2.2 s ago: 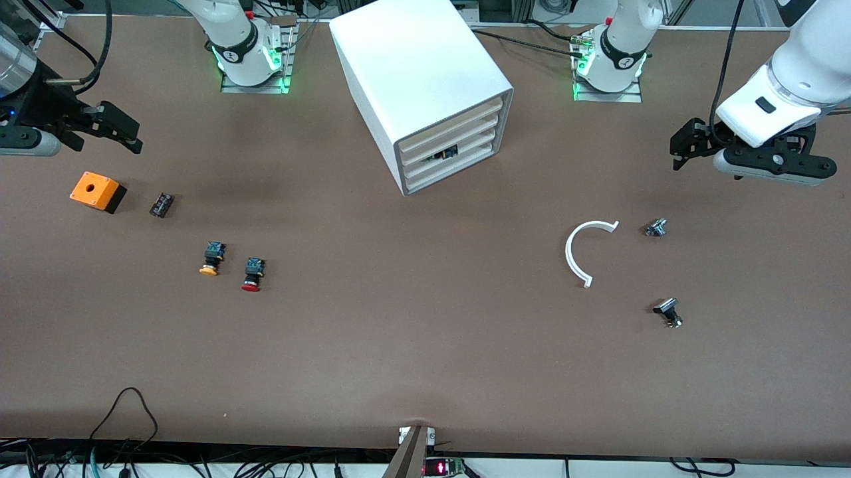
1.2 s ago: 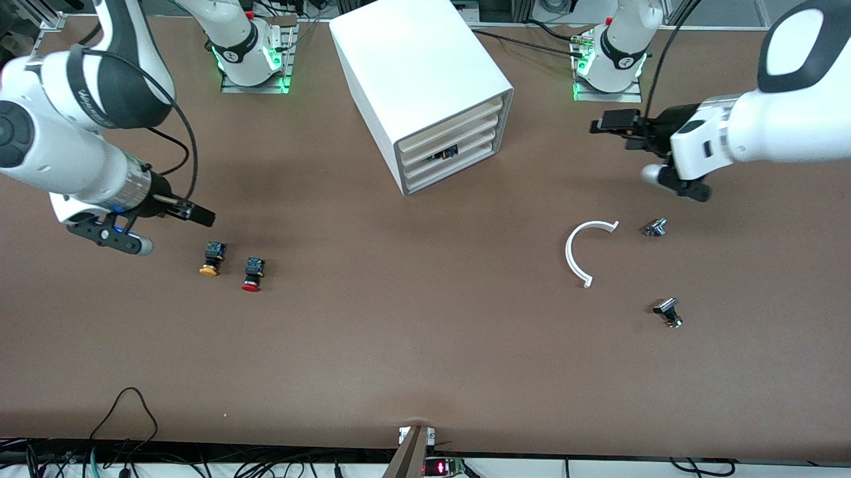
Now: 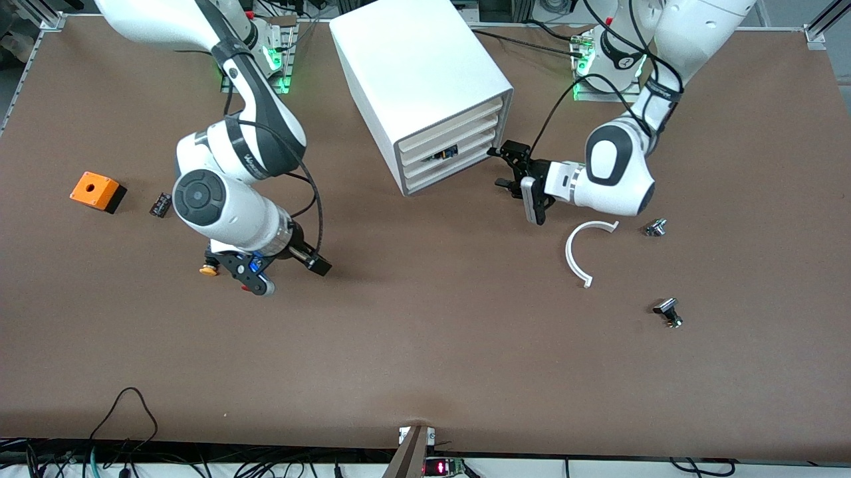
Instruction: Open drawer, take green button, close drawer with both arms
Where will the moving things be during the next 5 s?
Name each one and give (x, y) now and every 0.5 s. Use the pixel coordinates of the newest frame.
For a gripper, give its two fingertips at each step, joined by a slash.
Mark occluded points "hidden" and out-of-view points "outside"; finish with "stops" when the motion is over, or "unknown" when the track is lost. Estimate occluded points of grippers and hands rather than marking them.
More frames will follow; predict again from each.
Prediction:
white drawer: (431, 125) (431, 125) (431, 125) (443, 141) (464, 172) (468, 179) stops
green push button: (444, 153) (444, 153) (444, 153) (458, 171) (482, 207) (486, 217) (485, 218) (485, 217) (485, 217) (459, 232) (414, 254)
robot's left gripper: (488, 153)/(495, 180) (474, 148)/(477, 168) (462, 147)/(462, 154) (468, 159)/(469, 163) (510, 206)/(511, 210) (530, 193)/(535, 213) (582, 192)/(607, 212) (636, 197)/(679, 216) (660, 213)/(707, 228) (631, 240)/(676, 235) (562, 257)/(598, 243)
robot's right gripper: (296, 241)/(325, 266) (330, 246)/(356, 274) (344, 256)/(368, 287) (370, 254)/(389, 288) (401, 238)/(419, 273) (456, 204)/(483, 230) (463, 202)/(490, 224) (474, 209)/(500, 229) (486, 215)/(497, 224) (477, 217)/(488, 226) (406, 256)/(421, 262)

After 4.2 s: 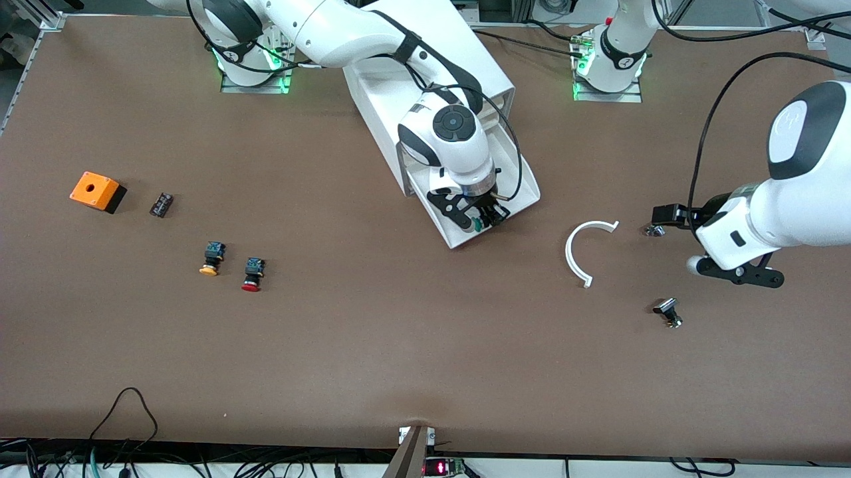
white drawer: (468, 179) (468, 179) (468, 179) (464, 173) (454, 160) (436, 133) (431, 125) stops
green push button: (485, 218) (442, 240) (374, 264) (314, 276) (291, 278) stops
robot's left gripper: (655, 220)/(702, 228) (604, 254)/(645, 245) (536, 250)/(570, 234) (498, 240)/(527, 224) (468, 216)/(498, 201) (442, 183)/(472, 170) (434, 173)/(463, 159) (446, 191)/(476, 176) (520, 218)/(559, 208) (622, 207)/(673, 209) (710, 170)/(767, 180)
robot's right gripper: (485, 214)/(496, 222) (457, 228)/(470, 237) (365, 268)/(381, 272) (279, 283)/(295, 281) (282, 279)/(297, 276) (248, 288)/(285, 284) (168, 281)/(211, 276) (119, 229)/(168, 228) (79, 187)/(134, 187) (53, 171)/(109, 176) (48, 166)/(105, 172)

